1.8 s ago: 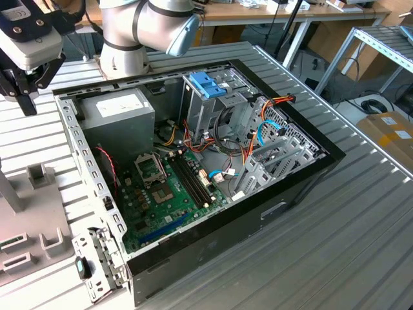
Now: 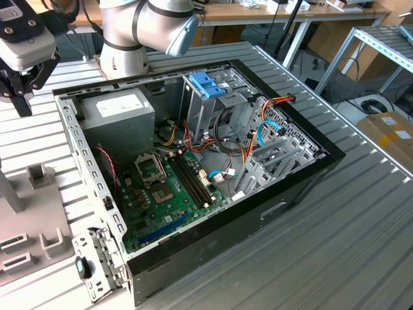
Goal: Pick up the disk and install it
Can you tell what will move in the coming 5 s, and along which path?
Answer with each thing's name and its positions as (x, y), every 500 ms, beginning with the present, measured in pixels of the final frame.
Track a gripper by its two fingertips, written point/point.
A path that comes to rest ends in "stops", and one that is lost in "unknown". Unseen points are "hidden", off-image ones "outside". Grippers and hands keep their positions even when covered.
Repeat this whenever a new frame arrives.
robot gripper: (23, 116)/(29, 115) (21, 117)/(27, 115) (19, 117)/(25, 116) (17, 118)/(23, 116) (15, 118)/(20, 117) (12, 119)/(18, 117) (10, 119)/(15, 118) (7, 119)/(13, 118) stops

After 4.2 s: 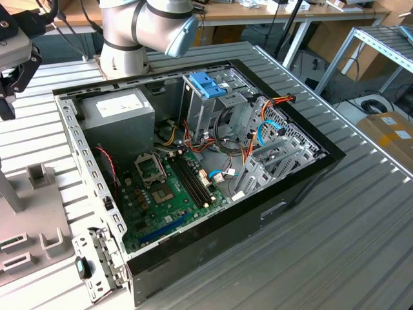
robot gripper: (6, 120)/(12, 119) (5, 120)/(10, 119) (2, 121)/(8, 119) (0, 121)/(4, 120) (0, 121)/(3, 121) (0, 122)/(2, 121) (0, 122)/(1, 121) outside outside outside outside

